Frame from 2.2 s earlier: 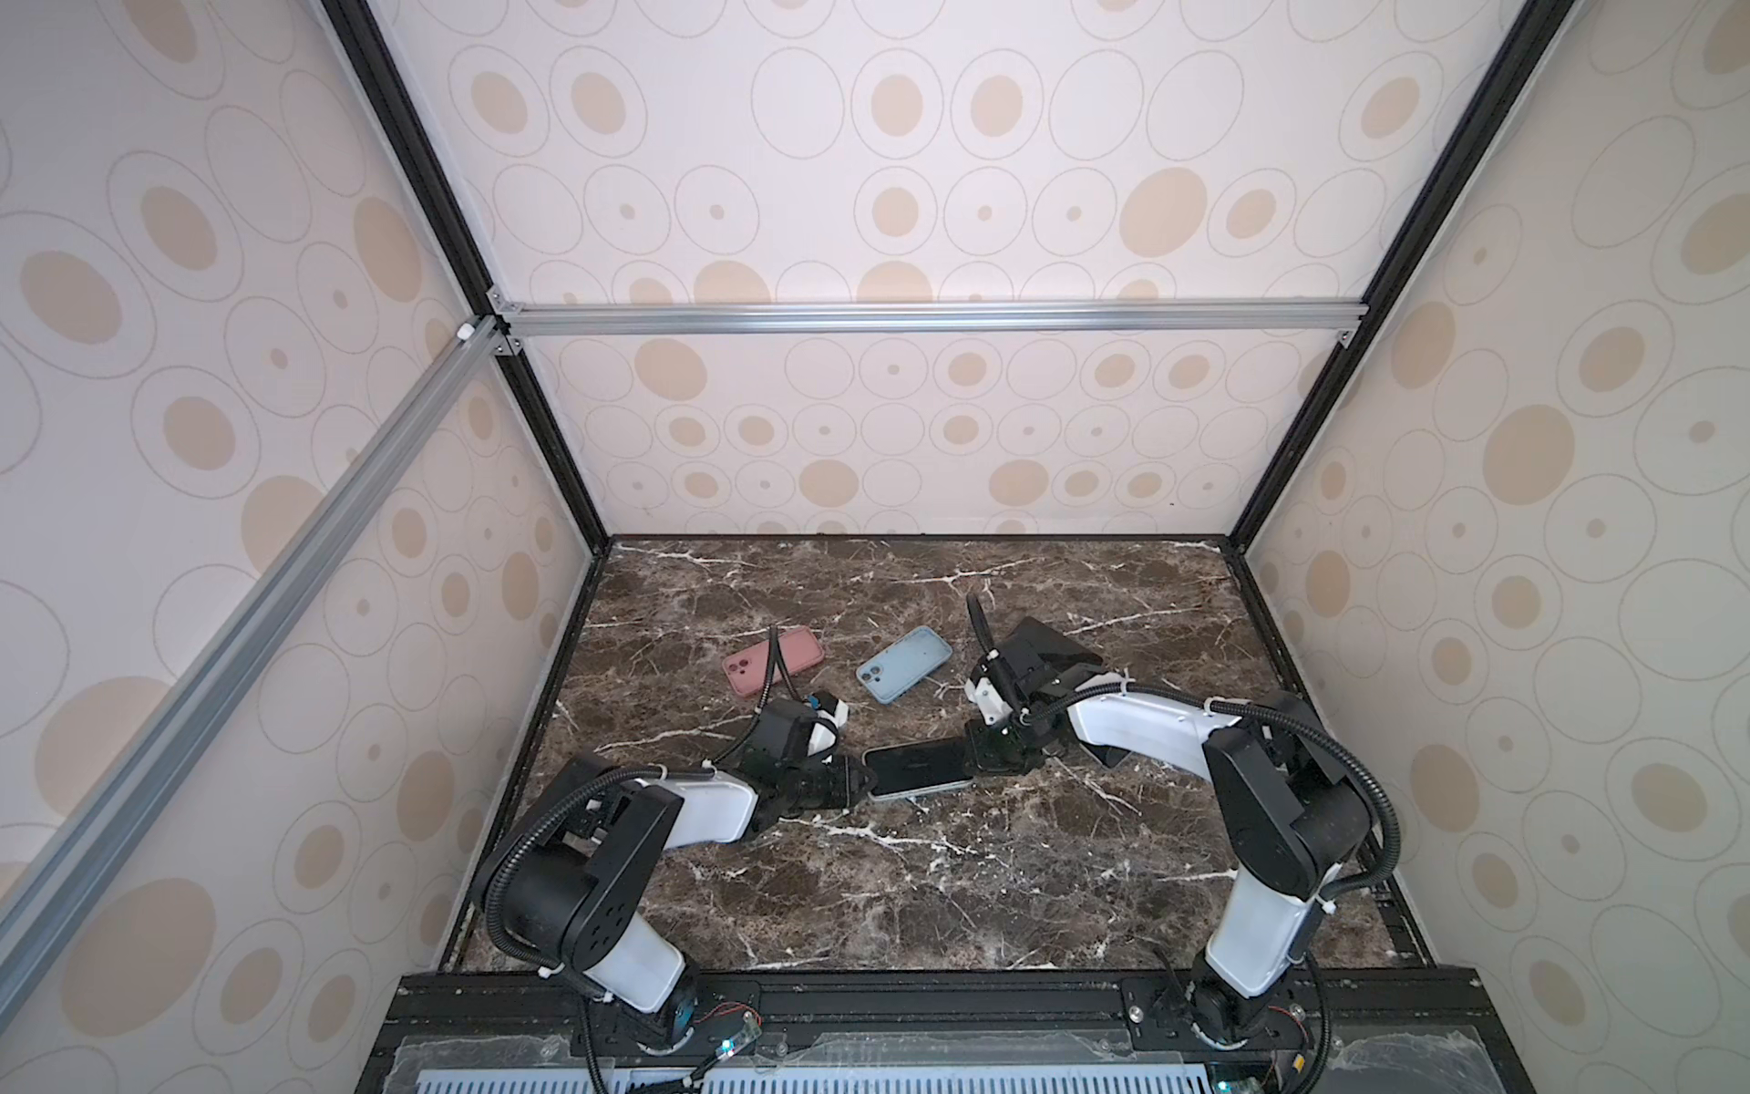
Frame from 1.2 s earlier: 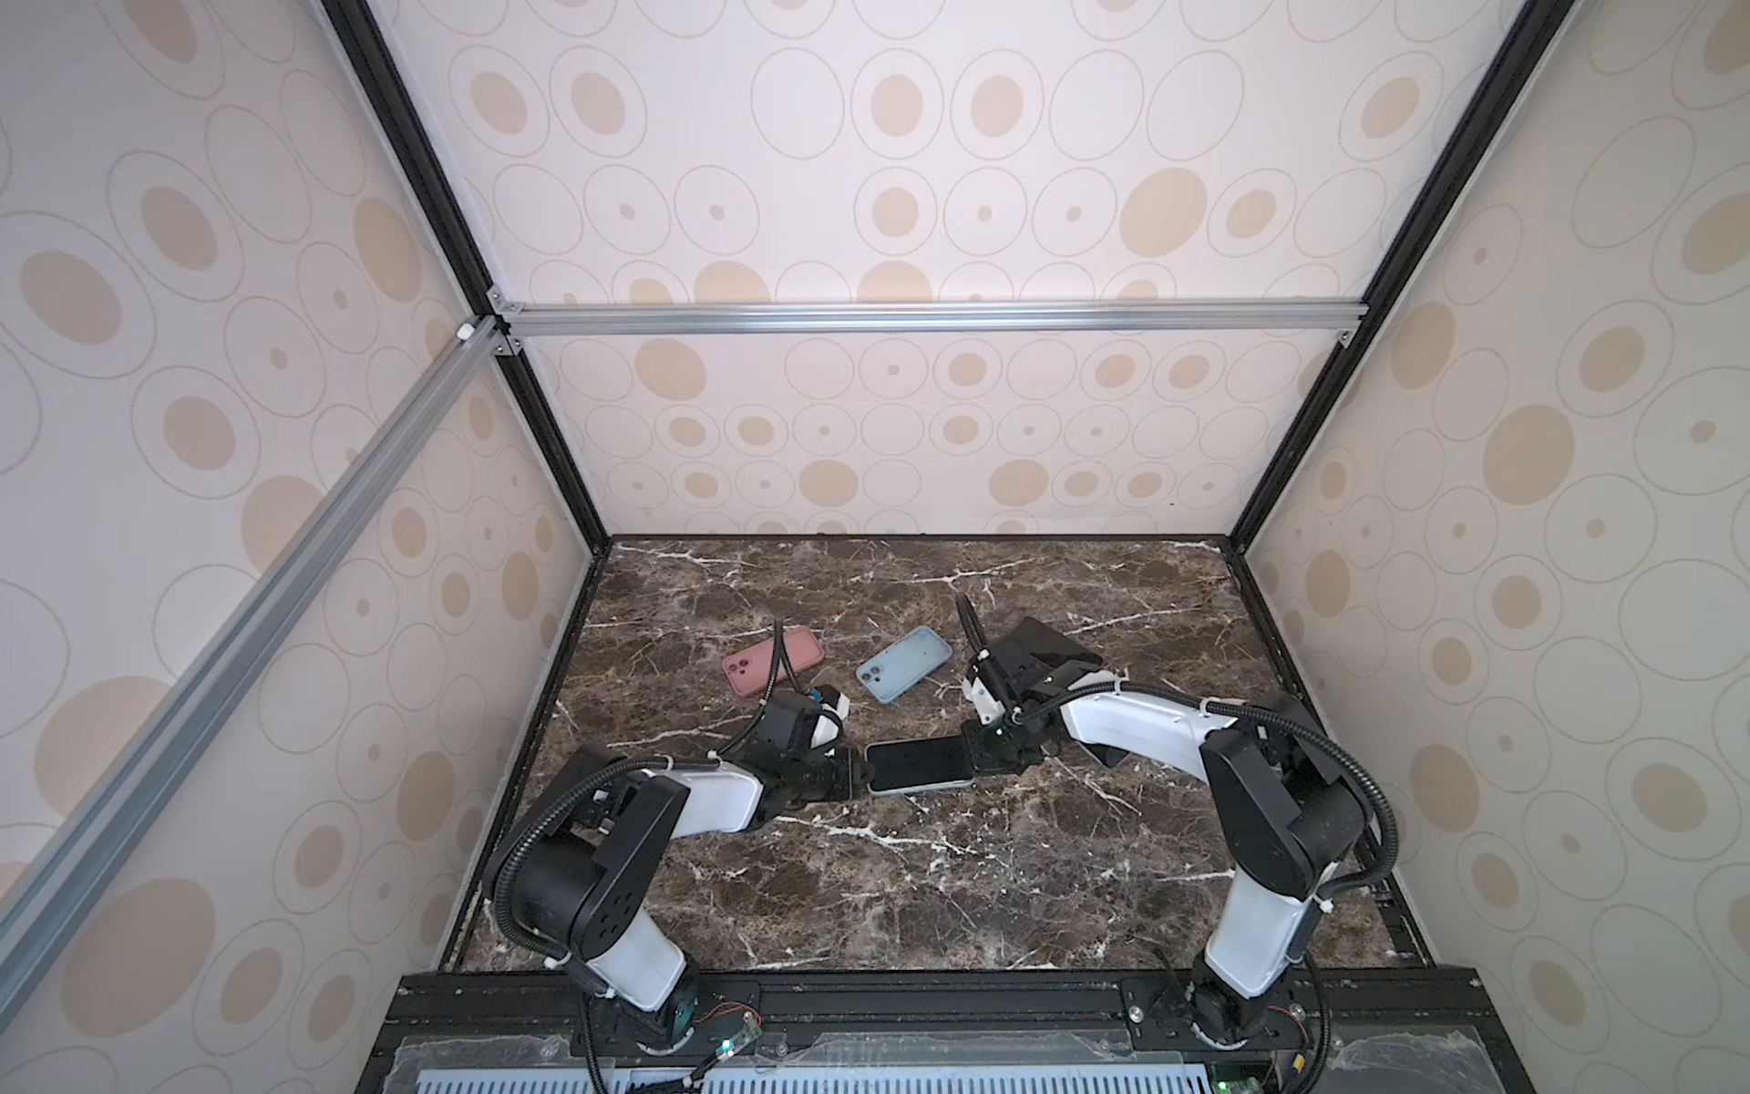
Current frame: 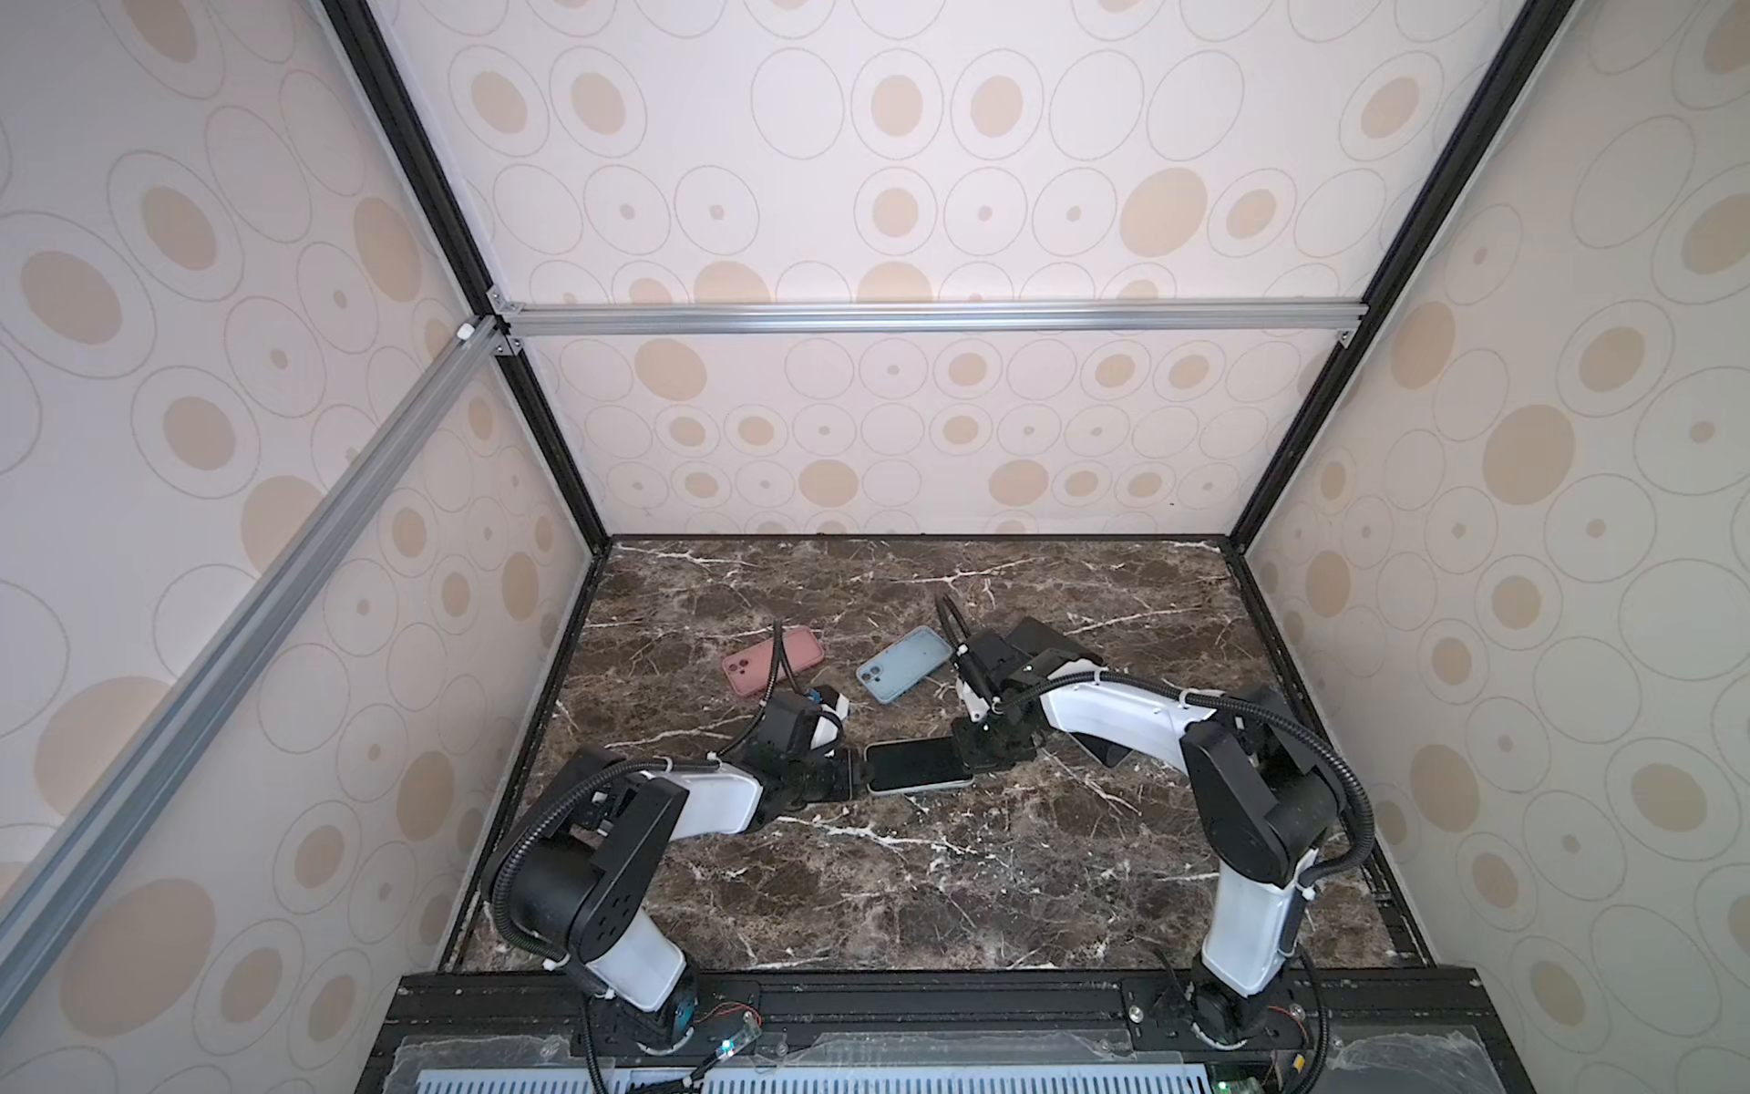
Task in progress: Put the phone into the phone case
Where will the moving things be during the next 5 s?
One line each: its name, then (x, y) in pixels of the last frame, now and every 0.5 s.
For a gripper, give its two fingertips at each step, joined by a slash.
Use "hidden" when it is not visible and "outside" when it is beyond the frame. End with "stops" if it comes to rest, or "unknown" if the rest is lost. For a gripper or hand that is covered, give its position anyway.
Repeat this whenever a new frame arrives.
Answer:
robot's left gripper: (868, 776)/(874, 776) (867, 777)/(873, 776) (865, 778)/(872, 777) (865, 781)/(875, 781) (859, 769)/(878, 768) (861, 762)/(877, 762) (868, 758)/(879, 758) (869, 756)/(878, 756) (870, 751)/(879, 751) (866, 753)/(876, 753) (841, 748)/(877, 747)
robot's right gripper: (967, 776)/(974, 775) (967, 776)/(974, 776) (966, 774)/(973, 773) (962, 772)/(976, 769) (973, 766)/(989, 764) (966, 746)/(978, 744) (969, 747)/(977, 746) (967, 747)/(973, 746) (964, 746)/(970, 745) (952, 741)/(964, 737) (944, 746)/(977, 714)

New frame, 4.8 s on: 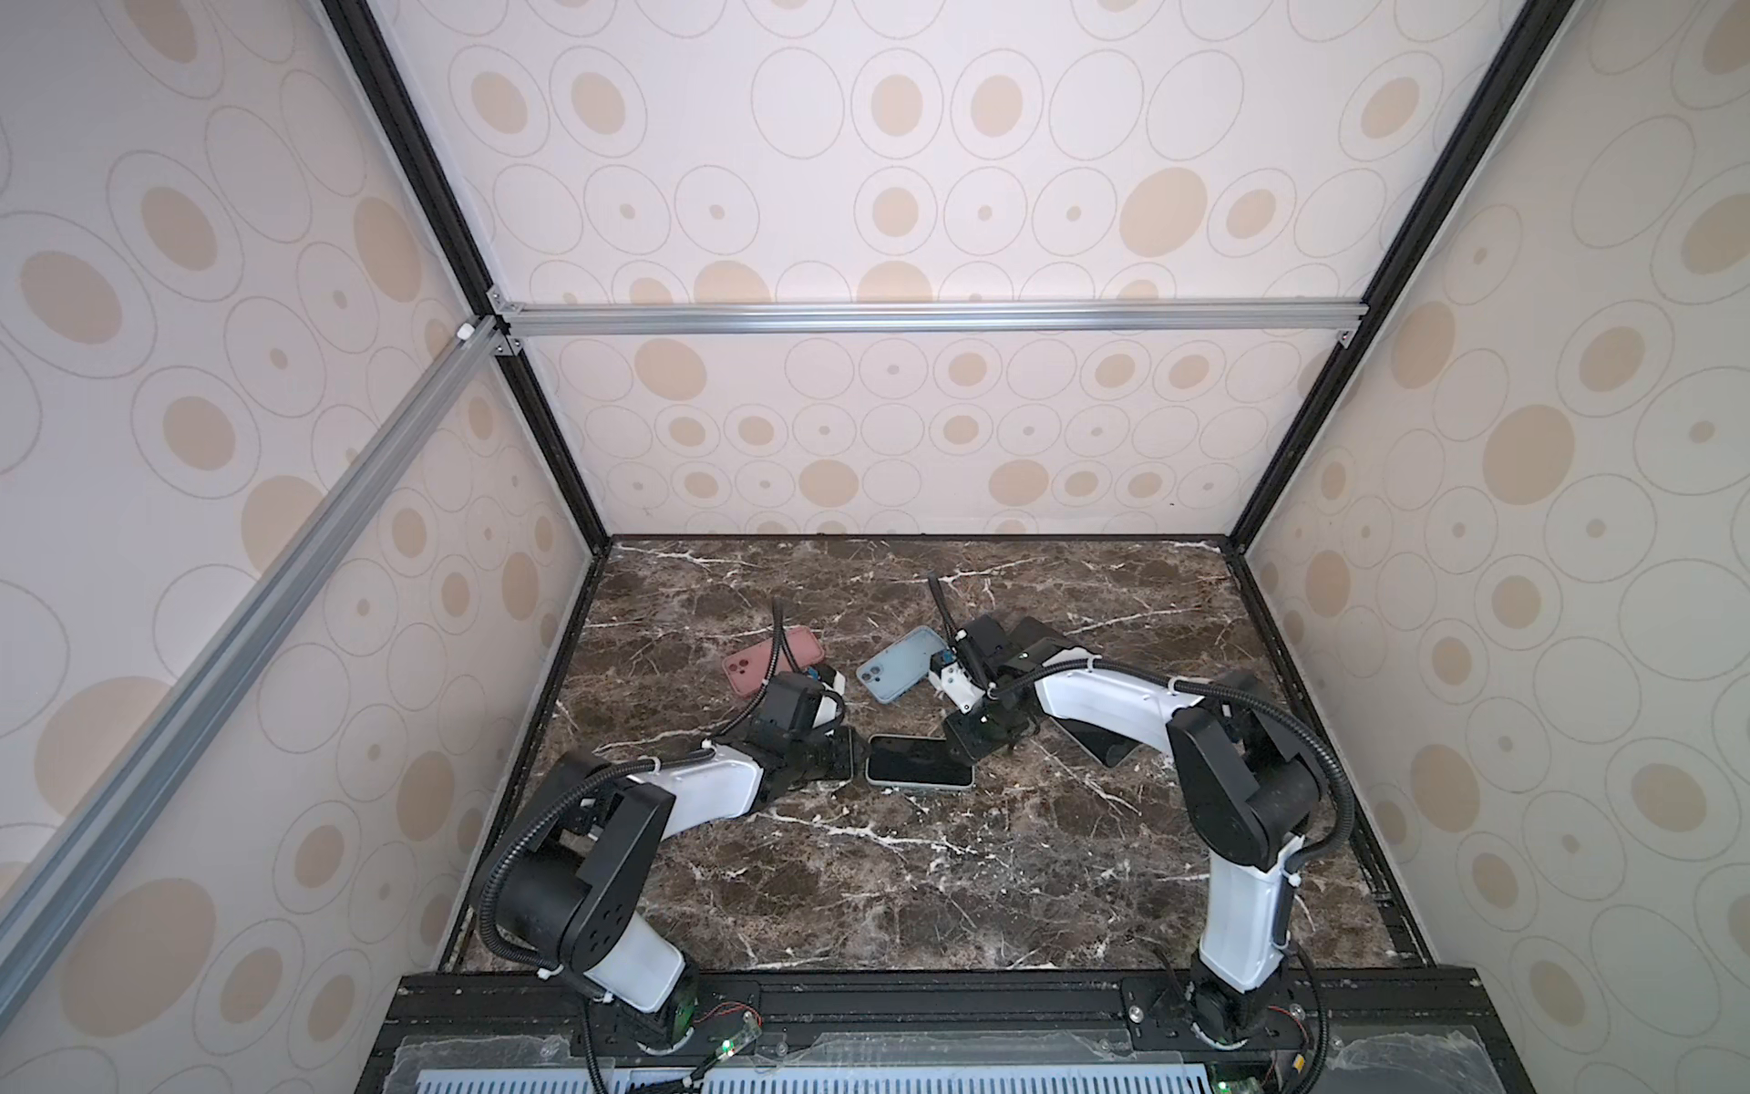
black phone: (919, 760) (919, 760) (919, 760) (919, 760) (919, 760) (919, 760) (919, 760) (930, 751) (983, 706) (1053, 667) (1123, 661)
pale grey phone case: (919, 763) (919, 763) (919, 763) (919, 763) (919, 763) (919, 763) (919, 763) (930, 753) (983, 709) (1053, 670) (1123, 663)
robot's left gripper: (857, 750)/(870, 750) (818, 741)/(878, 742) (782, 757)/(846, 756) (772, 760)/(836, 756) stops
robot's right gripper: (950, 754)/(973, 741) (938, 739)/(975, 689) (937, 755)/(966, 700) (922, 776)/(943, 720) (923, 792)/(940, 737) (921, 789)/(937, 733) (921, 787)/(935, 740) (918, 777)/(940, 738) (964, 714)/(1001, 693) (1043, 674)/(1089, 668) (1106, 665)/(1156, 667)

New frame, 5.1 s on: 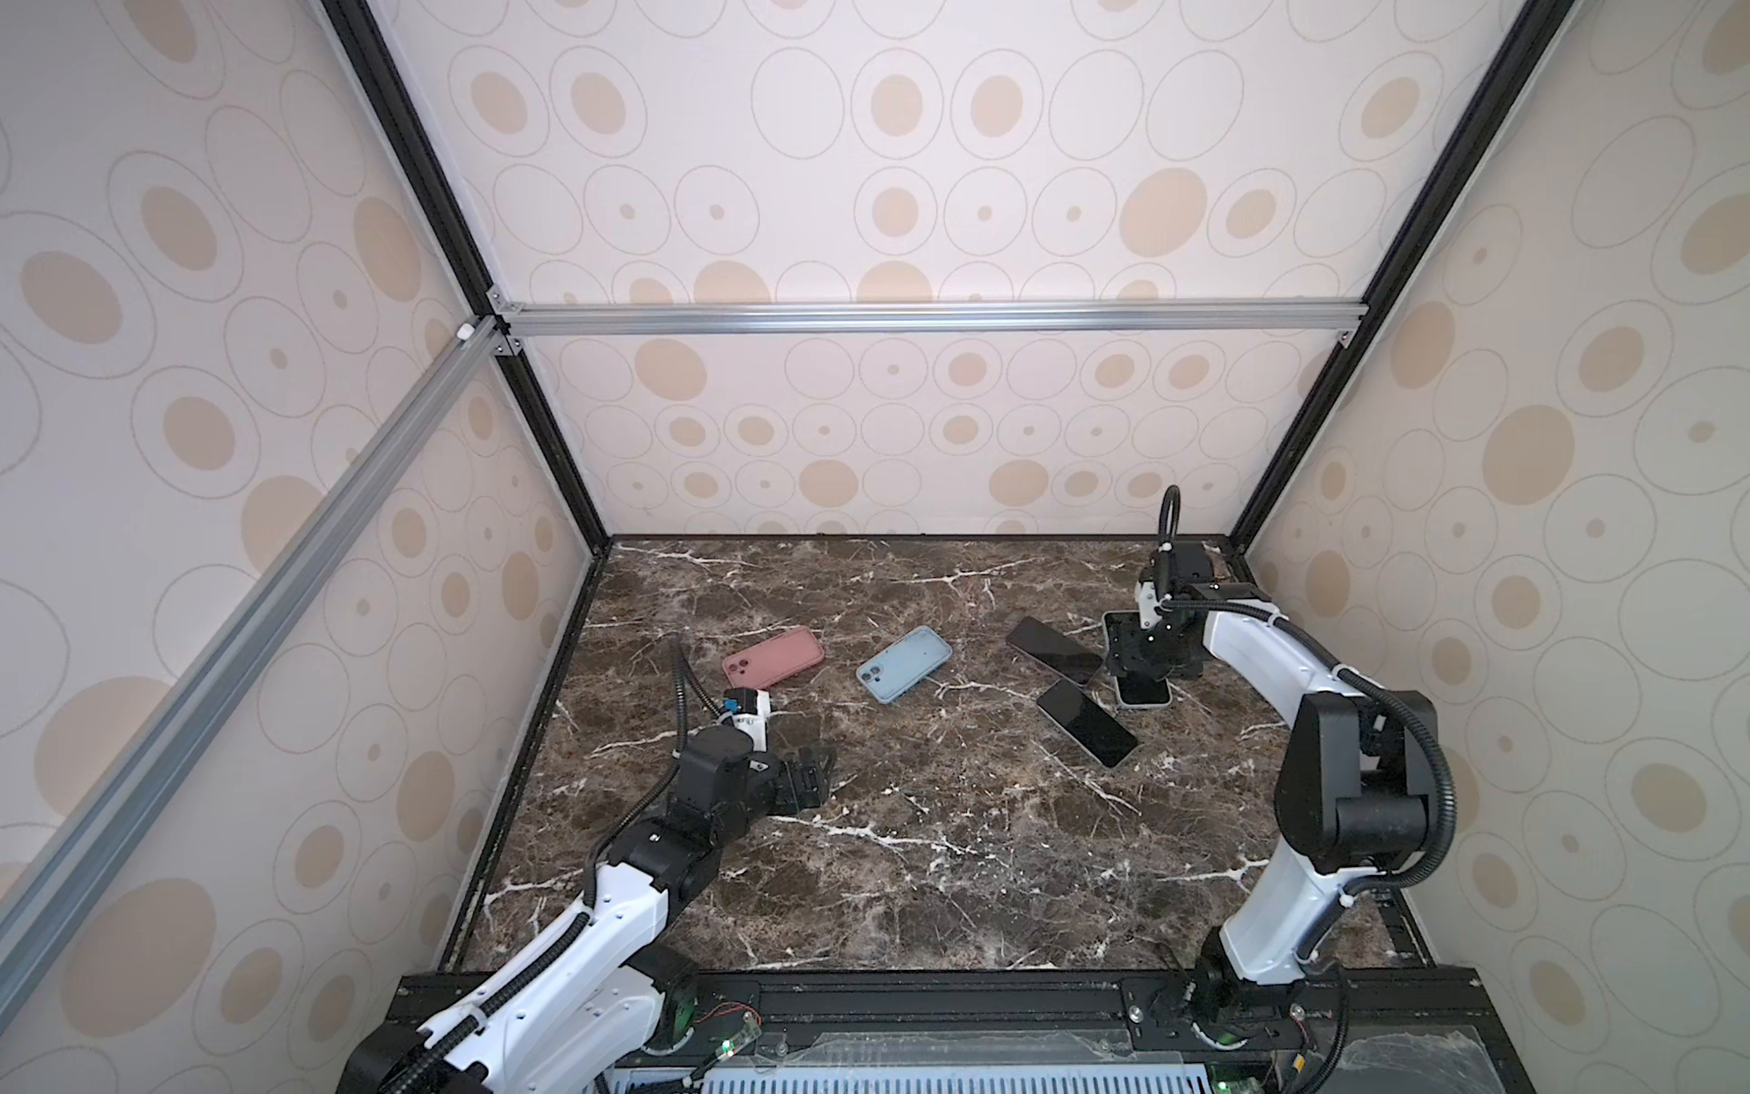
black phone: (1137, 659) (1168, 667) (1168, 677) stops
pale grey phone case: (1137, 662) (1168, 670) stops
robot's left gripper: (769, 756)/(830, 752) (768, 758)/(830, 754) (767, 759)/(829, 754) (766, 759)/(829, 754) (768, 759)/(832, 753) (800, 703)/(853, 695) (823, 680)/(870, 672) (840, 690)/(879, 685) (849, 689)/(869, 687) stops
robot's right gripper: (1113, 664)/(1162, 668) (1143, 671)/(1192, 677) (1144, 688)/(1192, 696) (1144, 688)/(1192, 695) (1144, 683)/(1204, 692) (1140, 661)/(1202, 670) (1079, 671)/(1130, 673) (1071, 673)/(1118, 673) (1070, 676)/(1117, 678) (1071, 691)/(1118, 693) (1074, 702)/(1121, 705)

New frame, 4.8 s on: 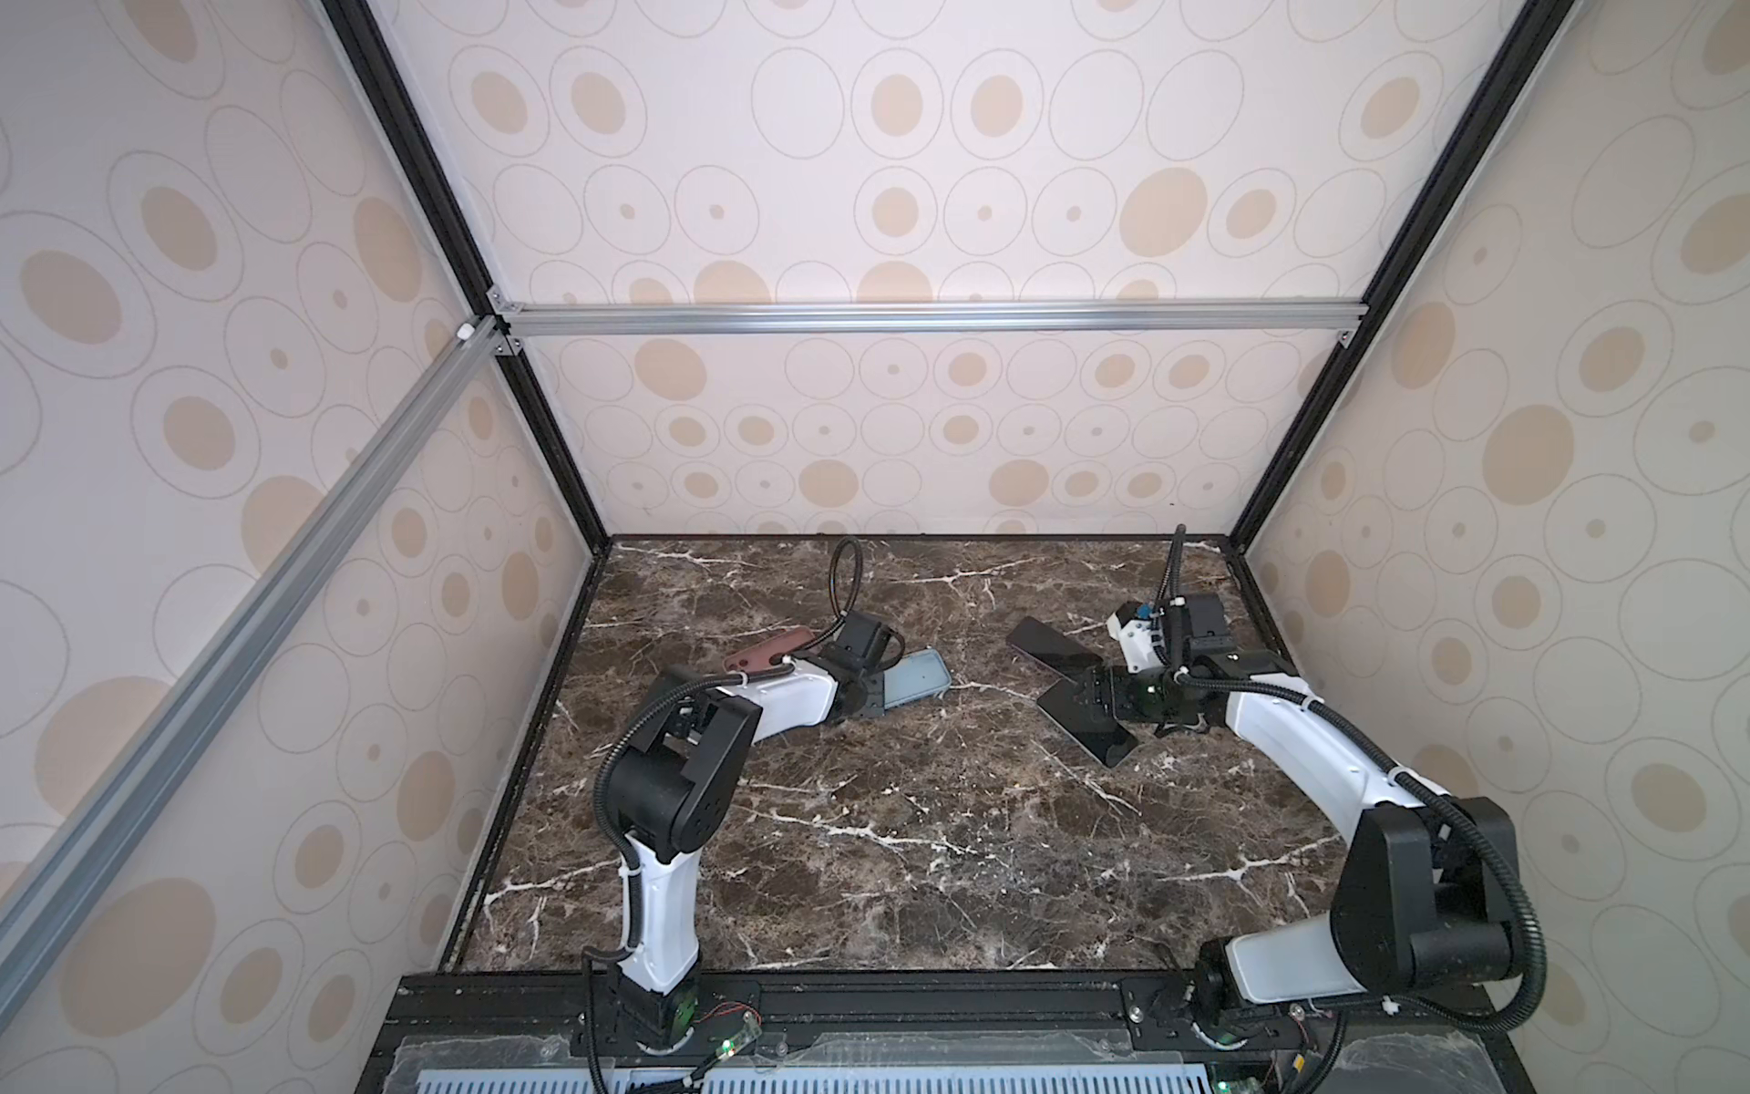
light blue phone case: (900, 681) (896, 699) (879, 746) (880, 785) (893, 800) stops
robot's left gripper: (849, 695)/(861, 696) (849, 703)/(853, 703) (824, 744)/(826, 744) (823, 783)/(825, 783) (835, 799)/(842, 799) (839, 804)/(860, 802) (821, 784)/(868, 782) (801, 762)/(854, 759) (826, 728)/(876, 725) (846, 717)/(891, 713) (847, 707)/(893, 705)
robot's right gripper: (1072, 700)/(1119, 702) (1075, 709)/(1129, 711) (1073, 724)/(1128, 725) (1069, 726)/(1127, 721) (1063, 732)/(1117, 717) (1059, 738)/(1109, 718) (1060, 740)/(1102, 717) (1056, 738)/(1094, 720) (1043, 721)/(1056, 715) (1028, 722)/(1042, 715) (1034, 753)/(1085, 725)

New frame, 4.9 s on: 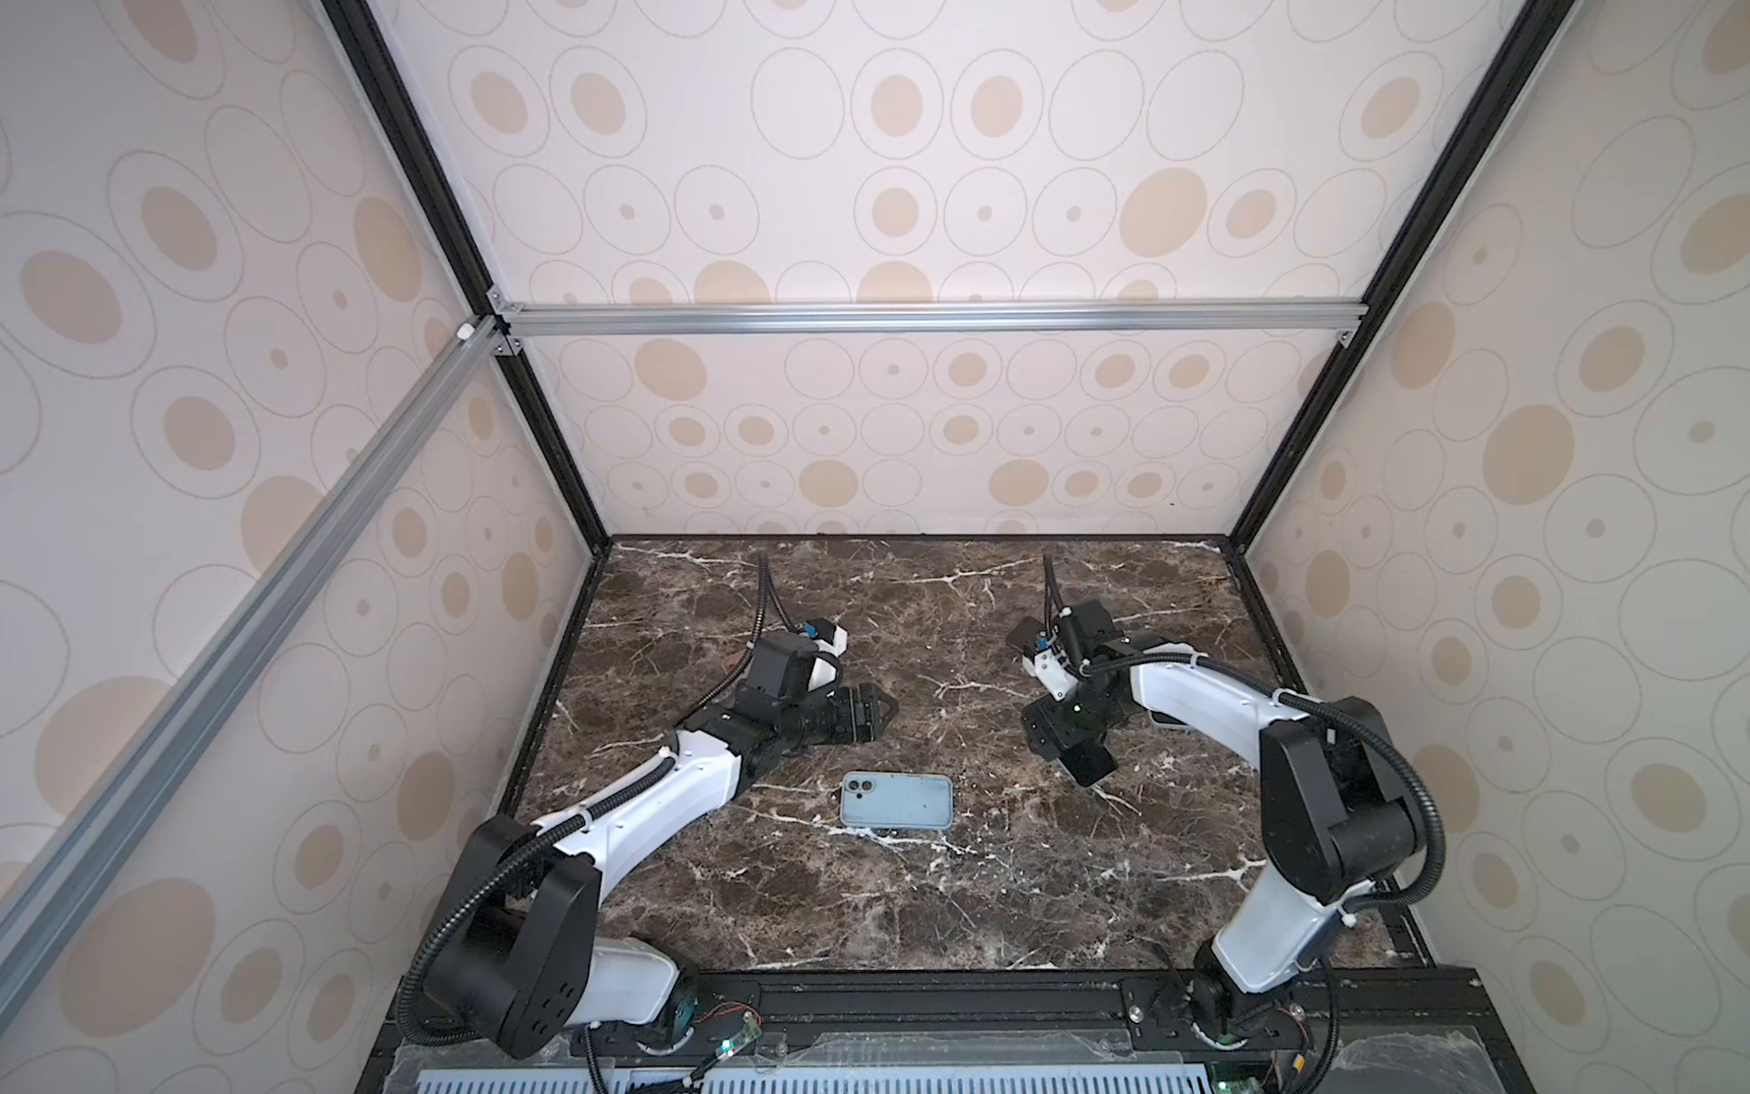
black phone: (1072, 738) (1072, 738) (1072, 738) (1072, 738) (1053, 727) (1010, 730) (984, 736) (972, 731) (966, 719) (956, 699) (931, 657)
robot's left gripper: (848, 708)/(894, 705) (832, 704)/(885, 703) (828, 709)/(882, 707) (827, 713)/(881, 711) (847, 715)/(894, 712) (893, 704)/(926, 701) (916, 698)/(934, 696) (924, 704)/(933, 702) (926, 702)/(929, 701) (915, 690)/(918, 689) (885, 659)/(887, 659)
robot's right gripper: (1032, 747)/(1083, 720) (1044, 758)/(1096, 731) (1049, 753)/(1093, 731) (1051, 751)/(1090, 733) (1035, 743)/(1073, 725) (992, 743)/(1026, 716) (964, 760)/(994, 725) (953, 746)/(983, 709) (952, 741)/(983, 702) (963, 750)/(1012, 702) (971, 700)/(994, 691)

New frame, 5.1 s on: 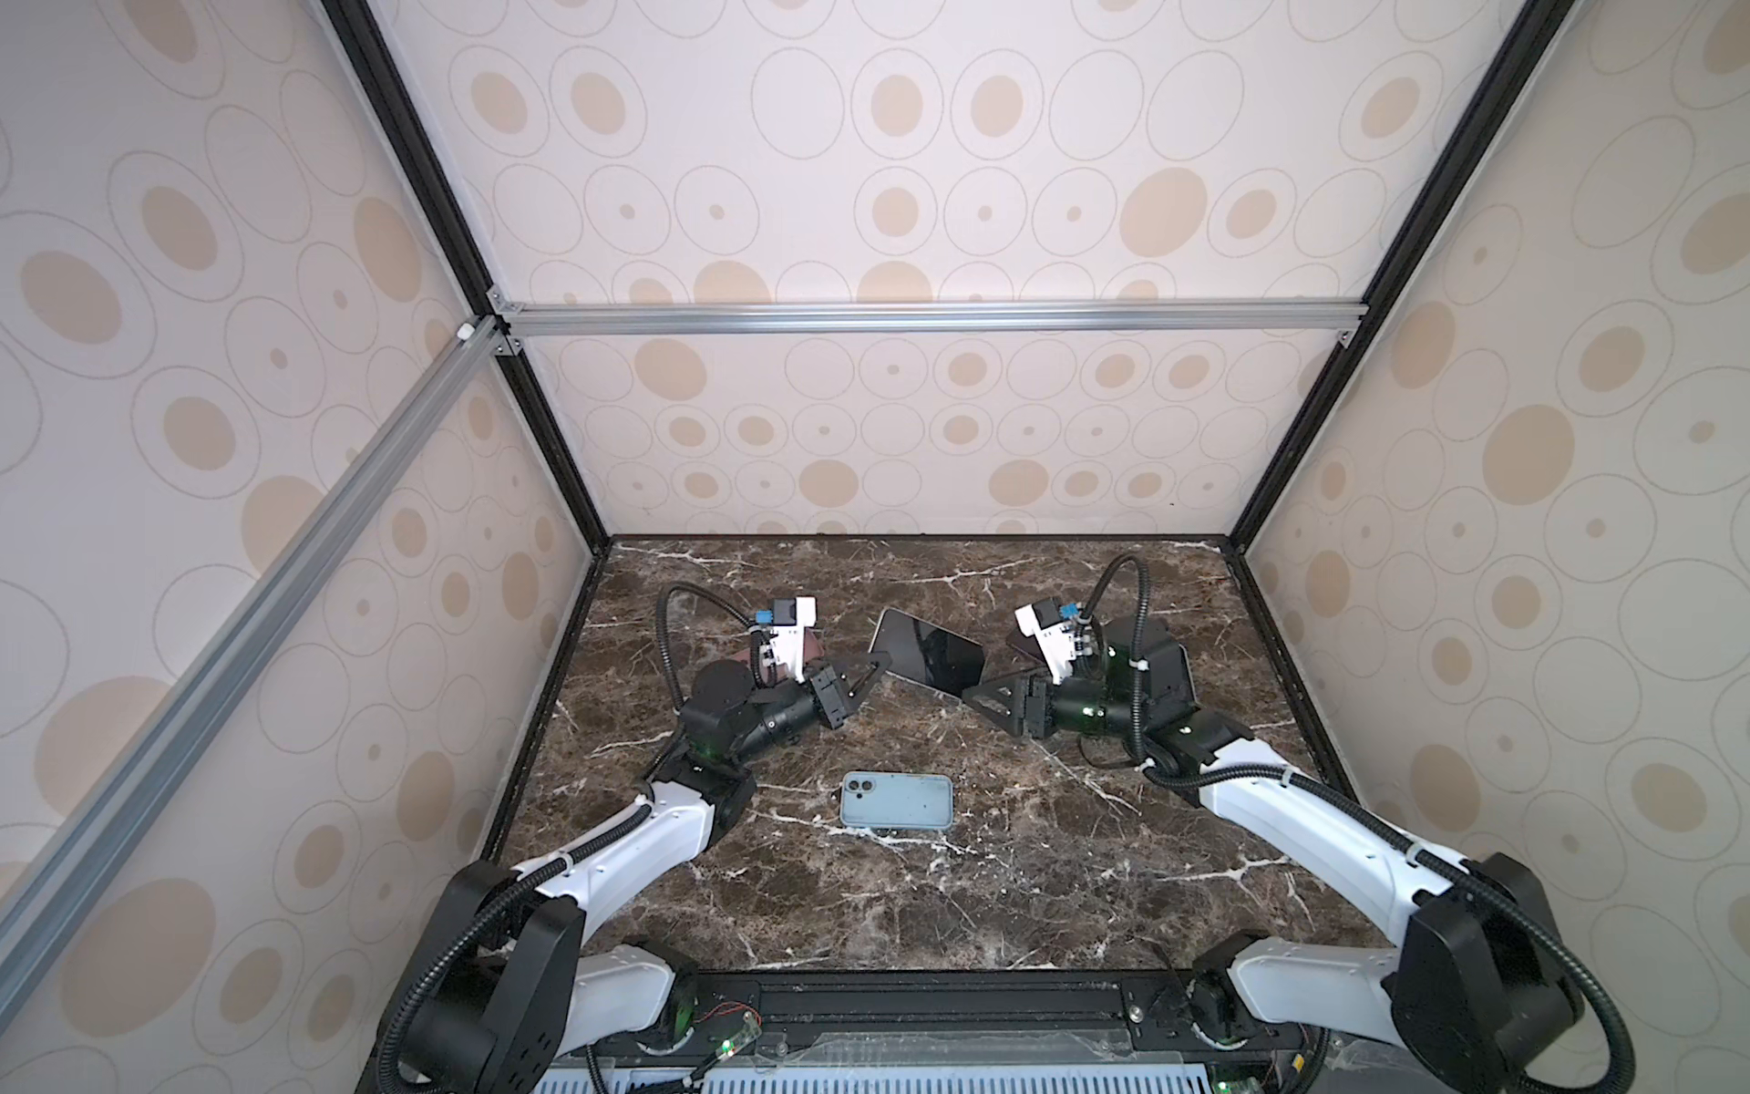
black phone: (927, 651) (916, 621) (906, 620) (908, 618) (910, 611) (906, 623) (914, 664) (925, 710) (923, 759) (913, 775) (903, 777)
robot's left gripper: (883, 656)/(885, 656) (873, 633)/(874, 633) (861, 633)/(863, 633) (861, 630)/(863, 630) (860, 620)/(861, 621) (854, 628)/(861, 629) (825, 681)/(867, 677) (807, 740)/(851, 733) (811, 777)/(842, 770) (820, 798)/(843, 792) (833, 799)/(849, 794)
robot's right gripper: (965, 695)/(983, 688) (953, 672)/(960, 666) (952, 666)/(965, 662) (943, 644)/(945, 642) (947, 629)/(946, 628) (945, 635)/(944, 634) (953, 661)/(955, 662) (959, 711)/(962, 712) (948, 769)/(951, 770) (938, 779)/(942, 781) (931, 779)/(934, 781)

